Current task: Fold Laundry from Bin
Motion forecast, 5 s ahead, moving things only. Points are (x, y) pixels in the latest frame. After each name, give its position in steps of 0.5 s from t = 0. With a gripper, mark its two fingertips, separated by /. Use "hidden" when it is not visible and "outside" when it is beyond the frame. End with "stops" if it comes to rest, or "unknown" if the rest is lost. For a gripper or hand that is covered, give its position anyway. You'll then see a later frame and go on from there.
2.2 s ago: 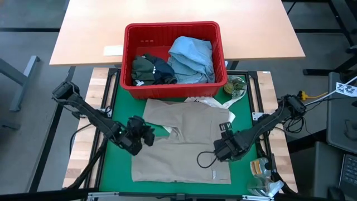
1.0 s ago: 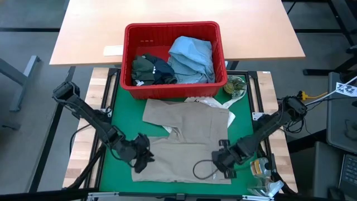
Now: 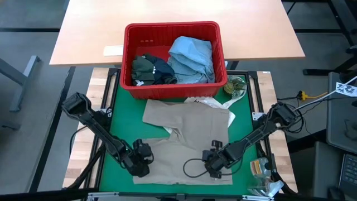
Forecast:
khaki shorts: (185, 145) (186, 152) stops
robot's left gripper: (151, 157)/(152, 162) (149, 175)/(149, 178) (153, 171)/(153, 171) (141, 135)/(142, 135) (139, 126)/(140, 129) (136, 124)/(138, 129) (140, 129)/(141, 133) (147, 131)/(148, 134) (153, 132)/(153, 132) (150, 122)/(150, 122) (148, 119)/(148, 119)
robot's right gripper: (211, 165)/(211, 160) (214, 177)/(213, 172) (214, 170)/(213, 164) (211, 167)/(210, 161) (210, 167)/(210, 161) (210, 167)/(209, 161) (210, 167)/(209, 161) (210, 167)/(209, 162) (210, 167)/(209, 162) (210, 167)/(209, 161) (207, 162)/(206, 157)

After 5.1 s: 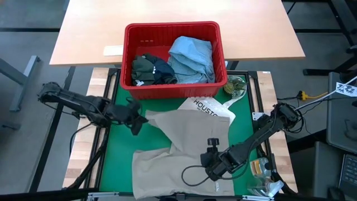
robot's left gripper: (149, 122)/(149, 122) (151, 125)/(151, 125) (146, 122)/(148, 127) (134, 121)/(136, 126) (138, 127)/(140, 131) (143, 127)/(145, 131) (147, 126)/(149, 129) (147, 126)/(148, 129) (147, 128)/(149, 131) (148, 129)/(149, 132) (148, 136)/(148, 136)
robot's right gripper: (205, 160)/(205, 154) (199, 144)/(200, 139) (199, 143)/(199, 138) (199, 144)/(199, 138) (199, 144)/(199, 138) (198, 144)/(199, 138) (199, 143)/(199, 138) (210, 135)/(210, 129) (215, 130)/(217, 125) (218, 127)/(220, 123) (219, 125)/(221, 121)

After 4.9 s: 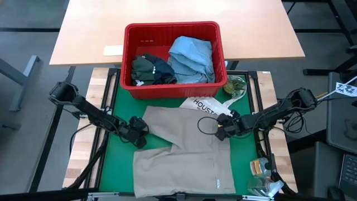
robot's left gripper: (149, 133)/(149, 134) (141, 142)/(141, 142) (137, 142)/(137, 143) (133, 144)/(134, 147) (134, 141)/(135, 143) (137, 137)/(138, 139) (131, 137)/(133, 139) (143, 123)/(145, 125) (151, 118)/(154, 119) (150, 116)/(153, 117) (148, 111)/(152, 112)
robot's right gripper: (218, 125)/(221, 121) (219, 127)/(222, 123) (219, 129)/(222, 125) (215, 130)/(217, 125) (206, 133)/(208, 128) (204, 149)/(205, 143) (205, 155)/(206, 149) (201, 161)/(201, 155) (202, 161)/(202, 156) (202, 161)/(202, 155) (205, 161)/(206, 156)

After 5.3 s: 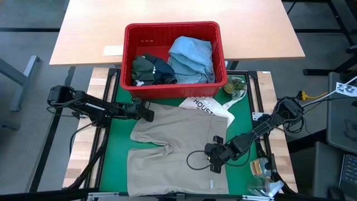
robot's left gripper: (148, 111)/(151, 112) (148, 111)/(151, 113) (145, 111)/(149, 112) (144, 108)/(147, 110) (146, 109)/(149, 110) (147, 108)/(150, 110) (146, 108)/(150, 109) (144, 108)/(148, 109) (141, 108)/(145, 110) (150, 110)/(153, 112) (155, 130)/(156, 134)
robot's right gripper: (207, 159)/(208, 154) (208, 160)/(209, 155) (210, 160)/(210, 155) (209, 160)/(210, 155) (209, 161)/(209, 156) (208, 154)/(208, 149) (205, 129)/(205, 124) (207, 120)/(209, 116) (208, 118)/(210, 114) (206, 120)/(208, 116) (203, 140)/(203, 135)

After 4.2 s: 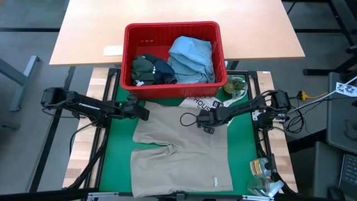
robot's left gripper: (142, 108)/(146, 109) (154, 115)/(156, 118) (153, 138)/(153, 142) (154, 160)/(153, 164) (157, 172)/(156, 176) (160, 168)/(159, 173) (162, 164)/(162, 168) (163, 163)/(162, 170) (151, 180)/(148, 188) (144, 192)/(141, 199) (145, 195)/outside
robot's right gripper: (210, 118)/(211, 114) (203, 125)/(204, 120) (207, 152)/(206, 147) (216, 167)/(215, 161) (216, 174)/(216, 168) (215, 175)/(214, 169) (215, 177)/(214, 166) (215, 177)/(214, 165) (219, 188)/(218, 175) (223, 195)/(221, 182) (223, 198)/(221, 184)

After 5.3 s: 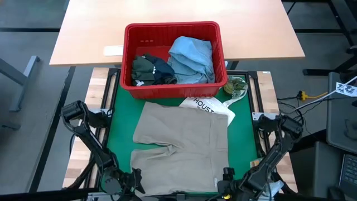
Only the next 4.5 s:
khaki shorts: (182, 150) (182, 150) (182, 150) (182, 150) (182, 151) (182, 151) (181, 149) (181, 141) (180, 135) (178, 131)
robot's left gripper: (145, 194)/outside (145, 191)/(143, 199) (147, 188)/(145, 196) (148, 191)/(147, 198) (148, 193)/(147, 195) (147, 195)/(147, 195) (141, 191)/(141, 191) (143, 152)/(143, 152) (145, 129)/(145, 129) (146, 111)/(146, 111)
robot's right gripper: (223, 196)/(221, 184) (223, 195)/(222, 182) (223, 195)/(222, 182) (223, 195)/(222, 182) (222, 194)/(221, 181) (222, 189)/(222, 186) (219, 182)/(219, 181) (213, 149)/(213, 149) (213, 131)/(213, 131) (220, 116)/(220, 116)

